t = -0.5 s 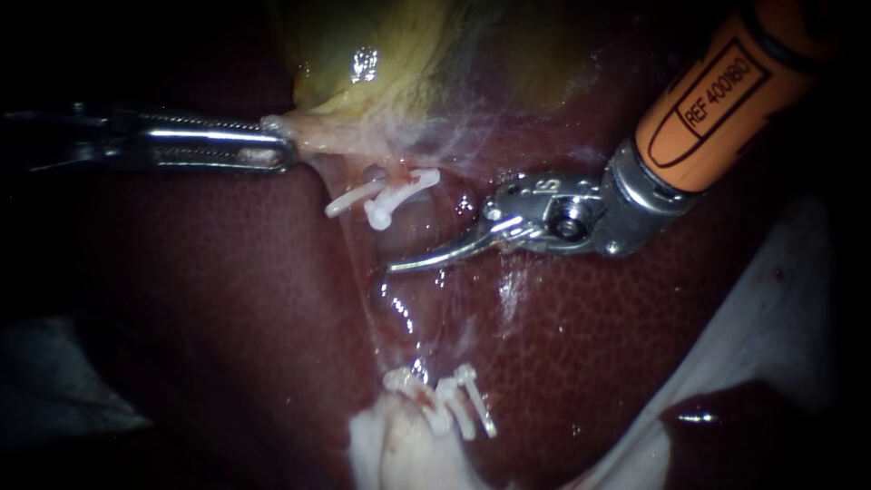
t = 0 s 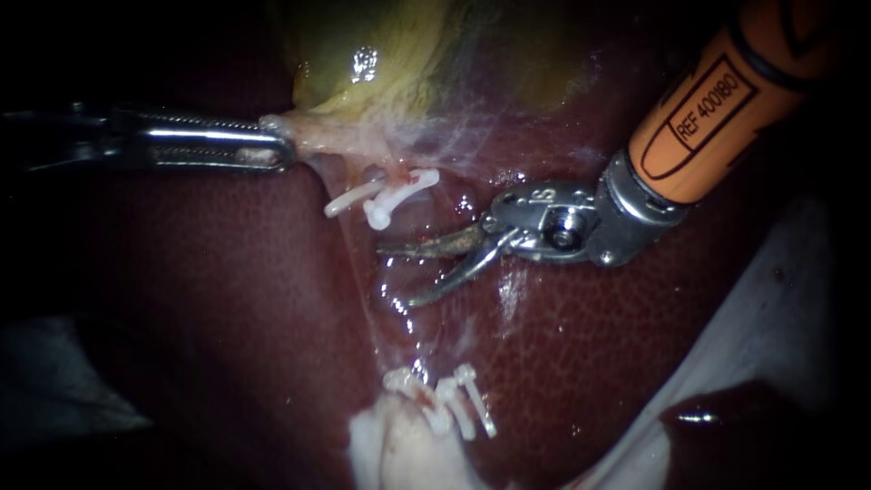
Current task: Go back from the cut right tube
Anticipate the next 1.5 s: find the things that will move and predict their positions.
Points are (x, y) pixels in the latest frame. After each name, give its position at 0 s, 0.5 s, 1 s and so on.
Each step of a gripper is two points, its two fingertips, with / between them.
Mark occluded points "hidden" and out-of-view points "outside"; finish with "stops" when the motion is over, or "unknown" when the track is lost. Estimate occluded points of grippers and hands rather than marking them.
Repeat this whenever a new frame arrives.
right gripper: (378, 250)/(410, 302) (430, 248)/(440, 312) (501, 241)/(504, 312) (543, 237)/(543, 312)

